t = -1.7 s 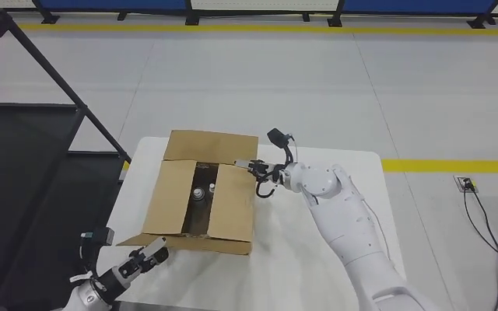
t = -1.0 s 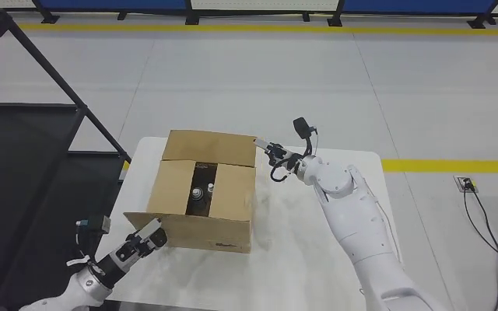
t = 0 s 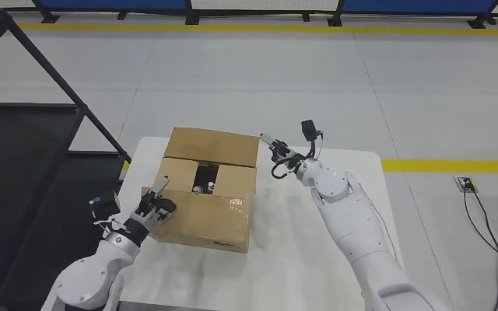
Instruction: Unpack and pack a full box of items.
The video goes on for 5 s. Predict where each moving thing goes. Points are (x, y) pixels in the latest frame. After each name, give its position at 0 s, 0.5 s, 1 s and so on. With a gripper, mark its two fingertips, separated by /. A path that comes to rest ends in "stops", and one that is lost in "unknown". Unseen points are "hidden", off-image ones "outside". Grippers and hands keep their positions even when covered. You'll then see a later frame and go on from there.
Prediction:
brown cardboard box: (205, 194) (203, 196) (202, 199) (202, 204) stops
robot's left gripper: (169, 203)/(165, 176) (176, 199)/(174, 172) (180, 199)/(179, 171) (185, 198)/(185, 170) (181, 191)/(179, 163) (183, 182)/(181, 154) stops
robot's right gripper: (261, 134)/(276, 153) (242, 136)/(254, 156) (252, 130)/(257, 148) (243, 147)/(249, 156) (229, 171)/(243, 173) (224, 172)/(242, 178) (262, 175)/(275, 175) (270, 184)/(282, 181) (268, 246)/(286, 213) (264, 254)/(278, 216) (261, 242)/(268, 224)

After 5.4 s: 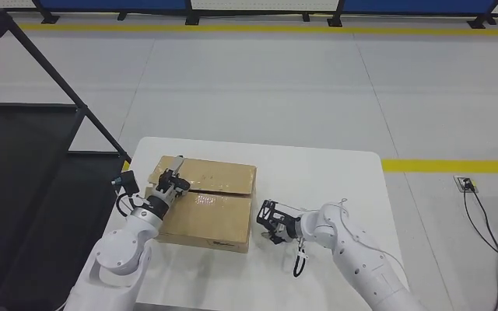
clear tape strip: (261, 222) (263, 218) (267, 215) (271, 212) (274, 211) (276, 213) (279, 213) (282, 212) (284, 211) stops
robot's left gripper: (182, 182)/(180, 155) (182, 183)/(180, 156) (182, 184)/(180, 158) (184, 185)/(182, 159) (184, 186)/(183, 160) (183, 187)/(181, 161) (182, 188)/(180, 162) (183, 189)/(181, 163) (184, 189)/(181, 164) (199, 188)/(201, 166) (230, 186)/(241, 163)
robot's right gripper: (261, 237)/(265, 225) (264, 228)/(264, 227) (279, 220)/(279, 220) (290, 213)/(290, 212) (290, 220)/(305, 209) (287, 226)/(322, 205) (293, 227)/(328, 207) (297, 226)/(335, 209) (302, 224)/(341, 210) (300, 222)/(340, 208) (299, 221)/(338, 206)

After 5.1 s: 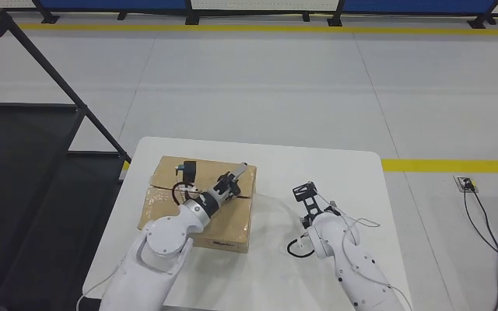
clear tape strip: (284, 207) (284, 207) (285, 207) (287, 208) (289, 208) (291, 209) (293, 209) (295, 209) stops
robot's right gripper: (298, 221)/(337, 206) (298, 221)/(337, 206) (299, 221)/(338, 207) (304, 222)/(344, 209) (308, 220)/(349, 211) (313, 219)/(355, 214) (316, 217)/(359, 215) (319, 217)/(362, 219) (322, 218)/(364, 222) stops

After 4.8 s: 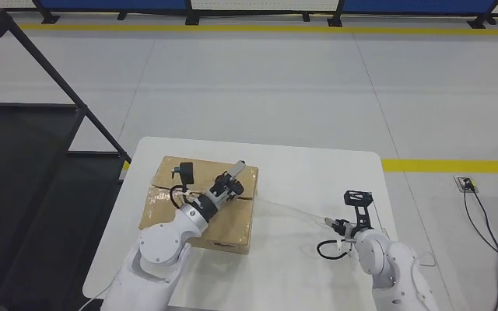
robot's left gripper: (237, 184)/(242, 161) (238, 192)/(245, 168) (238, 194)/(247, 169) (238, 195)/(247, 170) (239, 194)/(247, 169) (239, 194)/(247, 169) (240, 194)/(248, 168) (239, 194)/(246, 169) (238, 195)/(244, 171) stops
robot's right gripper: (324, 219)/(366, 224) (323, 219)/(365, 223) (323, 221)/(365, 224) (329, 220)/(371, 225) (323, 222)/(365, 222) (306, 225)/(346, 214) (289, 224)/(329, 208) (295, 208)/(339, 207) (302, 205)/(347, 206) (318, 222)/(364, 215) (304, 222)/(340, 220)

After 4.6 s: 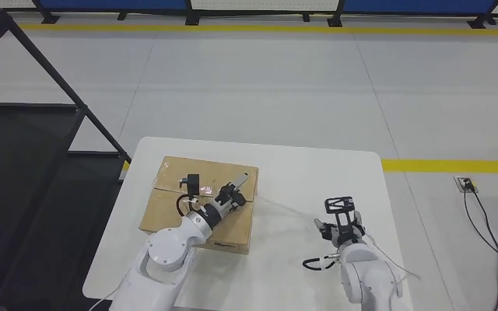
clear tape strip: (294, 212) (294, 212) (293, 212) (293, 212) (294, 210) (298, 202) (300, 195) (303, 181) (260, 179) (206, 197) (202, 204)
robot's left gripper: (239, 197)/(245, 173) (240, 197)/(247, 174) (239, 197)/(245, 173) (236, 198)/(241, 174) (235, 197)/(239, 172) (226, 192)/(226, 168) (193, 195)/(185, 175) (164, 198)/(152, 178) (144, 200)/(122, 180) (167, 202)/(152, 182) (141, 207)/(133, 191)
robot's right gripper: (313, 221)/(358, 216) (303, 223)/(338, 220) (306, 224)/(301, 234) (296, 210)/(284, 230) (303, 197)/(282, 213) (312, 190)/(292, 197) (312, 185)/(293, 188) (303, 175)/(288, 178) (254, 178)/(257, 179) (224, 176)/(238, 176) (257, 199)/(252, 198)

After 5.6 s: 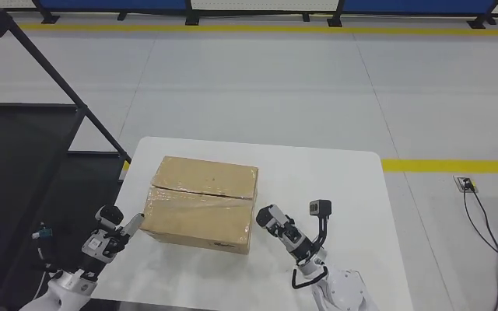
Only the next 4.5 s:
clear tape strip: (200, 204) (202, 204) (202, 202) (203, 198) (205, 196) (208, 194) (211, 193) (209, 193) stops
robot's left gripper: (112, 208)/(143, 217) (141, 203)/(170, 214) (152, 195)/(171, 204) (152, 189)/(175, 201) (158, 184)/(177, 191) (168, 181)/(181, 184) (172, 179)/(179, 179) (171, 178)/(171, 177) (172, 184)/(172, 183) (170, 184)/(170, 184)
robot's right gripper: (272, 207)/(261, 211) (277, 208)/(263, 212) (278, 208)/(263, 212) (277, 208)/(263, 213) (276, 207)/(262, 212) (275, 204)/(262, 210) (273, 202)/(260, 209) (272, 208)/(256, 203) (236, 183)/(231, 192) (219, 178)/(226, 198)

